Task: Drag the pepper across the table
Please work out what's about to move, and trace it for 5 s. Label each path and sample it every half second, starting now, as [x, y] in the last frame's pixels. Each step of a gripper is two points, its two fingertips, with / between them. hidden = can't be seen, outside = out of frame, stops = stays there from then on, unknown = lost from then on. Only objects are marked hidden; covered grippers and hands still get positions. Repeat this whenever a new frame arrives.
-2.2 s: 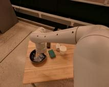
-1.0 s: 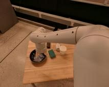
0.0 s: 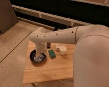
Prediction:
robot's right gripper: [38, 58]/[49, 57] [37, 58]/[47, 55] [36, 59]/[46, 55] [40, 56]/[49, 53] [43, 51]/[53, 49] [44, 47]/[52, 45] [42, 46]/[50, 43] [42, 44]/[50, 41] [34, 44]/[41, 40] [34, 45]/[41, 41] [34, 48]/[41, 45]

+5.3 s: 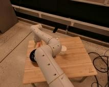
red chili pepper: [39, 46] [39, 46] [39, 45] [39, 43] [39, 41] [35, 30] [27, 28] [24, 28] [22, 27] [22, 27] [24, 27]
robot's right gripper: [35, 49]/[42, 46] [36, 48]/[42, 45] [36, 49]/[42, 45] [37, 49]/[39, 48] [38, 43]/[39, 42] [35, 31]/[35, 31] [26, 30]/[27, 30] [24, 30]/[25, 29] [24, 30]/[24, 29] [24, 30]/[24, 29] [26, 29]/[26, 29]

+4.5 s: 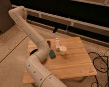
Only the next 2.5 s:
red chili pepper: [22, 27] [24, 27] [19, 29] [13, 33] [12, 34] [12, 34]
robot's right gripper: [24, 30]/[24, 29] [26, 29]/[26, 29] [20, 31]/[20, 30] [14, 35]/[14, 35] [12, 37]/[14, 34] [11, 39]/[15, 31]

